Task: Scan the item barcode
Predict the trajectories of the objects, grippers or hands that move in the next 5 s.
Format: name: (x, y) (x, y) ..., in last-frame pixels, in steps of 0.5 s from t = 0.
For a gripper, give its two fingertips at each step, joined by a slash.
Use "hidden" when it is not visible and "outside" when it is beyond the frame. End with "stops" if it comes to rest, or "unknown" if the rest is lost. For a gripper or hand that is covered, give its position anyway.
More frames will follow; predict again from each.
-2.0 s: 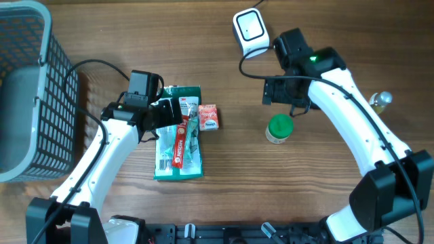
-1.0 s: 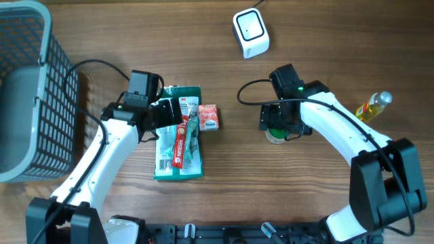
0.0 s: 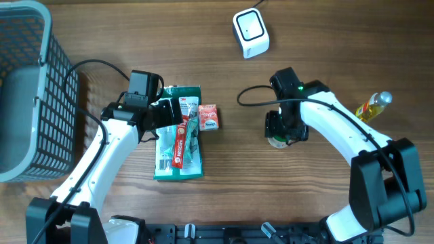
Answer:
small jar with green lid: (280, 134) (247, 136) (235, 136) (237, 134) (258, 106) (264, 68) (260, 37) (256, 16) (251, 10) (250, 3) hidden
robot's right gripper: (269, 135)/(290, 137) (236, 131)/(252, 144) (223, 127)/(235, 146) (226, 126)/(239, 142) (248, 105)/(266, 113) (254, 62)/(275, 63) (250, 32)/(271, 31) (245, 20)/(264, 15) (241, 11)/(259, 6) outside (297, 81)/(321, 80)

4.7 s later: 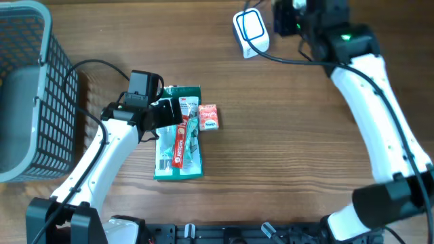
small jar with green lid: hidden hidden (311, 110) (311, 110) (319, 113) (330, 115) (335, 115) stops
robot's right gripper: (276, 11)/(302, 7) (301, 98)/(323, 99) (298, 109)/(330, 111) (290, 72)/(296, 73) (289, 100)/(296, 100) (312, 114)/(323, 114) (242, 97)/(252, 98) (211, 112)/(223, 111) (211, 113)/(223, 113) (210, 114)/(221, 114) (213, 118)/(215, 118)

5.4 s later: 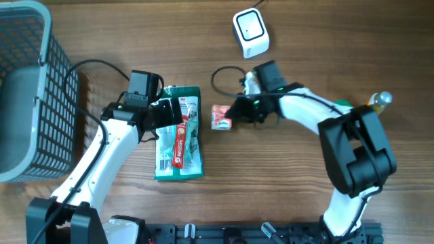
small red tissue pack: (222, 117) (232, 112) (248, 106) (250, 110) (247, 113) (239, 122) (261, 69) hidden hidden (258, 14) (257, 18)
robot's right gripper: (226, 116)/(227, 117) (229, 111)/(229, 111) (257, 105)/(257, 105) (258, 105)/(258, 105) (253, 110)/(253, 110) (246, 118)/(246, 118) (267, 78)/(268, 78) (271, 14)/(272, 14) (246, 12)/(247, 11) (256, 18)/(257, 17) (258, 22)/(258, 22)

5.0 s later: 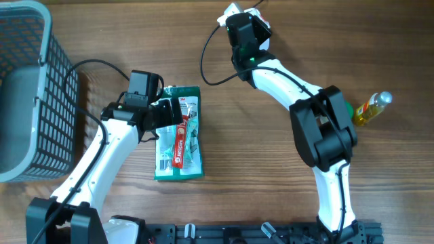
small red tissue pack: (257, 18) hidden (296, 122) (303, 129) (317, 133) (324, 136) (326, 137) stops
robot's left gripper: (146, 118)/(177, 112) (146, 118)/(177, 112) (146, 118)/(177, 112) (146, 118)/(177, 112) (146, 118)/(177, 112) (146, 118)/(177, 112) (146, 118)/(177, 112) (146, 118)/(177, 112) (143, 114)/(174, 107) (120, 117)/(150, 104) (120, 117)/(150, 104)
robot's right gripper: (257, 21)/(257, 21) (291, 56)/(291, 55) (287, 116)/(303, 113) (281, 123)/(286, 123) (293, 132)/(300, 133) (296, 118)/(304, 119) (283, 123)/(296, 124) (247, 122)/(260, 127) (204, 146)/(216, 145) (175, 161)/(189, 157) (162, 140)/(180, 135)

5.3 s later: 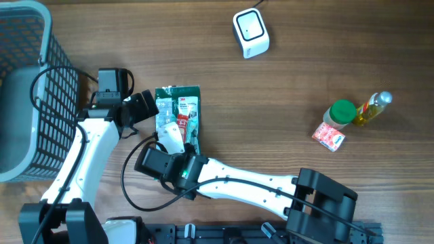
red Nescafe stick sachet: (180, 142) (180, 142) (179, 142) (177, 142) (178, 138) (179, 124) (175, 140) (200, 116) (208, 105) (205, 97) (201, 99)
robot's left gripper: (120, 117)/(150, 104) (120, 117)/(150, 104) (120, 117)/(150, 104) (120, 117)/(150, 104) (120, 117)/(150, 104) (120, 117)/(150, 104) (120, 117)/(150, 104) (126, 103)/(155, 90) (187, 90)/(197, 84) (199, 91)/(200, 91) (199, 90)/(200, 90)
robot's right gripper: (164, 156)/(179, 151) (168, 157)/(183, 152) (173, 157)/(183, 154) (175, 158)/(185, 155) (181, 156)/(183, 155) (183, 139)/(184, 138) (182, 161)/(183, 160) (209, 127)/(209, 127) (215, 116)/(215, 116) (214, 110)/(213, 110) (212, 112)/(211, 112)

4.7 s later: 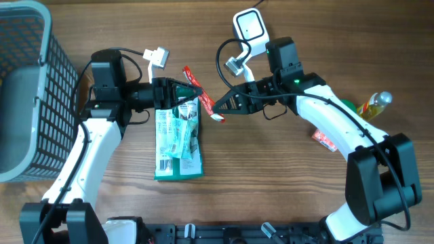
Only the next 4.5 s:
red Nescafe stick sachet: (203, 94) (200, 102) (196, 94) (192, 98) (188, 101) (187, 105) (188, 108) (188, 112) (185, 109) (182, 107)
robot's left gripper: (200, 91)/(200, 91) (199, 90)/(200, 90) (199, 89)/(201, 89) (199, 87)/(201, 88) (199, 88)/(200, 88) (197, 89)/(197, 89) (189, 95)/(189, 95) (193, 97)/(193, 97) (180, 103)/(197, 87) (184, 84)/(188, 77)
robot's right gripper: (214, 110)/(214, 110) (206, 118)/(206, 118) (203, 108)/(202, 108) (199, 112)/(199, 112) (195, 117)/(195, 117) (194, 115)/(192, 111) (196, 120)/(202, 114) (192, 130)/(197, 126) (196, 126)/(196, 126) (190, 126)/(190, 126)

